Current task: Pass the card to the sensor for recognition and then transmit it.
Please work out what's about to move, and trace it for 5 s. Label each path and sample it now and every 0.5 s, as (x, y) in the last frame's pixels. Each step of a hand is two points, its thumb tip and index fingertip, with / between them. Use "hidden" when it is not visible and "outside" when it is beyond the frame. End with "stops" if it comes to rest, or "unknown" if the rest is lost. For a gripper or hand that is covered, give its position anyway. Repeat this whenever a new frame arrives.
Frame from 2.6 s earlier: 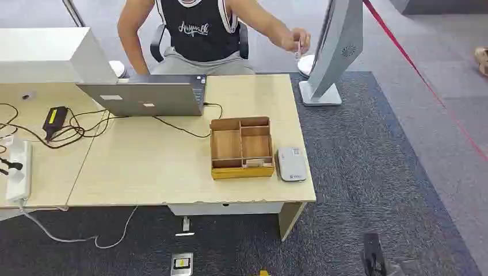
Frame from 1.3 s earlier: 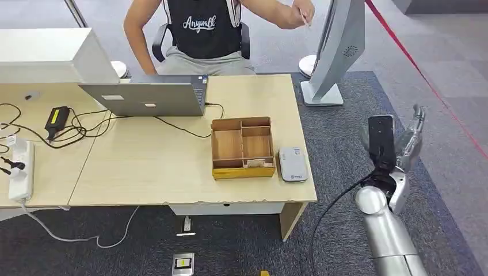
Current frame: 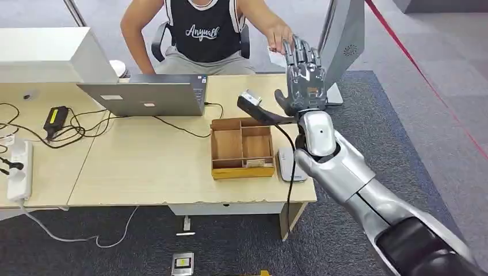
white ID card: (278, 58) (279, 91) (281, 95) hidden hidden hidden hidden hidden hidden (290, 155) (288, 158)
right robot hand: (278, 91)/(286, 41) (281, 85)/(274, 51) (280, 90)/(274, 54) (280, 88)/(276, 59) (280, 87)/(279, 64) (281, 86)/(281, 69) (288, 94)/(288, 77) (306, 122)/(308, 107) (305, 133)/(307, 118) (293, 146)/(294, 133) (294, 156)/(296, 143)
human hand on the right: (271, 48)/(279, 52) (272, 83)/(279, 82) (273, 88)/(281, 87) (268, 85)/(274, 89) (264, 83)/(267, 91) (261, 82)/(263, 93) (264, 89)/(271, 97) (268, 93)/(287, 98) stops

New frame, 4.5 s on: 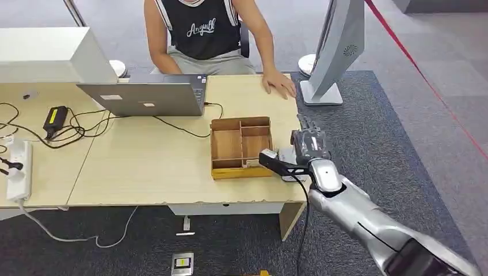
right robot hand: (293, 146)/(294, 133) (294, 156)/(296, 143) (292, 150)/(294, 137) (290, 145)/(292, 131) (286, 136)/(288, 122) (273, 111)/(274, 96) (260, 87)/(260, 71) (250, 71)/(248, 54) (244, 71)/(246, 51) (241, 76)/(252, 46) (238, 80)/(258, 42)
human hand on the right: (269, 93)/(287, 98) (269, 93)/(287, 98) (269, 93)/(286, 98) (269, 93)/(286, 98) (267, 91)/(283, 96) (260, 78)/(273, 82) (253, 66)/(264, 69) (247, 56)/(256, 58) (248, 53)/(257, 55) (257, 55)/(266, 57) (267, 57)/(275, 60)

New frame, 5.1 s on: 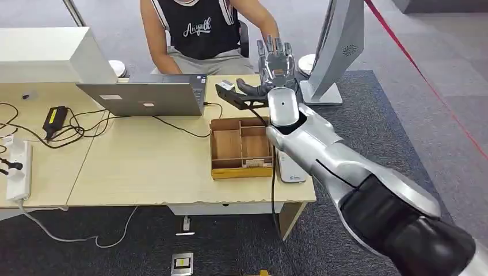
right robot hand: (238, 81)/(259, 41) (243, 108)/(256, 64) (248, 135)/(253, 86) (252, 160)/(248, 107) (252, 174)/(242, 122) (251, 171)/(242, 127) (254, 173)/(242, 131) (255, 172)/(246, 135) (258, 172)/(250, 139) (256, 171)/(248, 142) (255, 171)/(247, 143)
human hand on the right: (268, 57)/(277, 61) (271, 69)/(281, 73) (274, 81)/(286, 85) (277, 90)/(290, 94) stops

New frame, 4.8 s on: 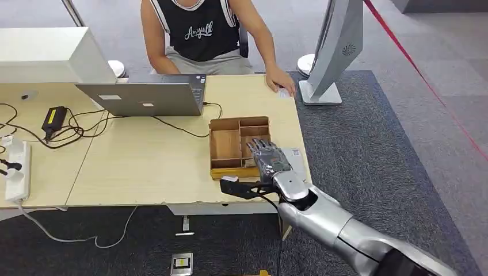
beige card: (255, 163) (255, 163) (255, 163) (258, 162) (258, 162) (261, 149) hidden hidden hidden hidden hidden
right robot hand: (255, 171)/(247, 143) (255, 171)/(246, 143) (255, 168)/(252, 151) (257, 167)/(255, 154) (257, 166)/(255, 153) (257, 150)/(255, 136) (261, 121)/(260, 106) (250, 104)/(247, 89) (237, 100)/(233, 85) (238, 93)/(235, 76) (244, 85)/(242, 67)
human hand on the right: (277, 91)/(292, 96) (277, 91)/(292, 96) (277, 91)/(292, 96) (277, 91)/(292, 96) (277, 91)/(292, 96) (277, 91)/(293, 95) (269, 82)/(285, 86) (244, 56)/(256, 64) (230, 67)/(242, 70) (231, 68)/(243, 71) (237, 68)/(247, 71)

